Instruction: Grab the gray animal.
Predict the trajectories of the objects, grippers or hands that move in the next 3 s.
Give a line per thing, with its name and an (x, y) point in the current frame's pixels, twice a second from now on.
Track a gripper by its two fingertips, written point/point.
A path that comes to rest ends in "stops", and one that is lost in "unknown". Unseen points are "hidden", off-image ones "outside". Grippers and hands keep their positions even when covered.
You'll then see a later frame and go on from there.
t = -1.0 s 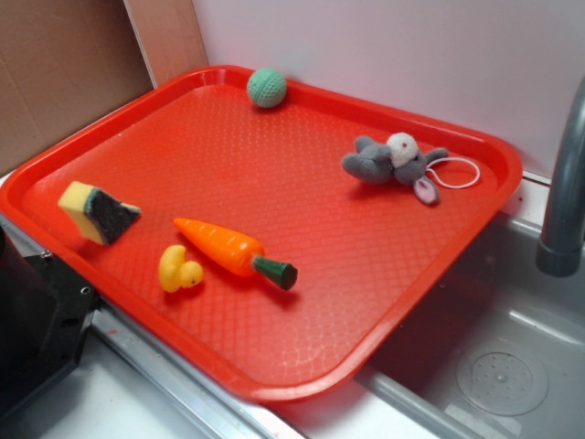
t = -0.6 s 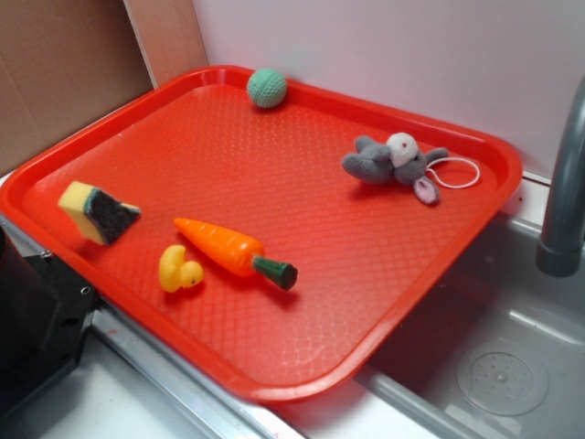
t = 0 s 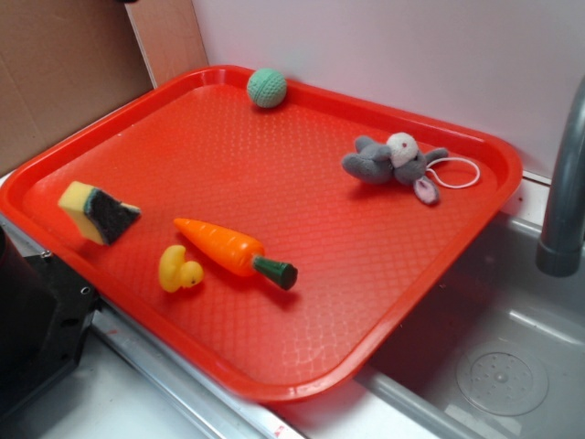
gray plush bunny: (393, 165) (393, 165) (393, 165) (391, 160) (380, 137) (369, 114) (358, 91)
robot's right gripper: outside (228, 12)/(259, 45) (320, 77)/(356, 121) (366, 125)/(405, 170) (380, 148)/(416, 187) (383, 152)/(407, 176) (340, 93)/(368, 113)

